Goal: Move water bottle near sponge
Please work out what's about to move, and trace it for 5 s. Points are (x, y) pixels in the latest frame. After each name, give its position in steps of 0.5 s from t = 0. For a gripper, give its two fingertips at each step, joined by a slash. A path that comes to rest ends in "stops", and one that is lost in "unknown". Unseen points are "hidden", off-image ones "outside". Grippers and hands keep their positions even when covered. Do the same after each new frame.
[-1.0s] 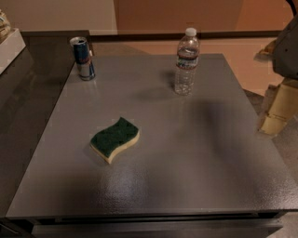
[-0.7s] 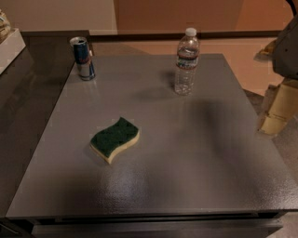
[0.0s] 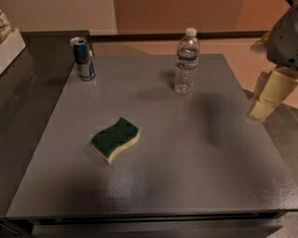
clear plastic water bottle: (187, 63) (187, 63) (187, 63) (187, 63) (187, 63) (187, 63) (187, 63) (185, 63) (176, 64) (160, 71) (152, 78)
robot gripper with beige fingers: (252, 121)/(251, 48) (234, 105)/(244, 43) (216, 90)/(237, 39) (202, 81)/(224, 38) (187, 75)/(208, 37) (179, 72)/(198, 38) (178, 64)/(186, 47) (176, 63)/(184, 46) (166, 65)/(175, 47) (151, 73)/(160, 53) (142, 81)/(151, 59)

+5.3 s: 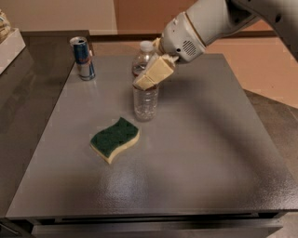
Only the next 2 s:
clear plastic water bottle: (146, 83) (144, 87) (142, 91) (141, 91) (143, 95)
robot gripper with beige fingers: (136, 86)/(146, 64) (135, 90)/(144, 67) (133, 94)/(142, 71) (134, 98)/(139, 67) (141, 110)/(135, 55)

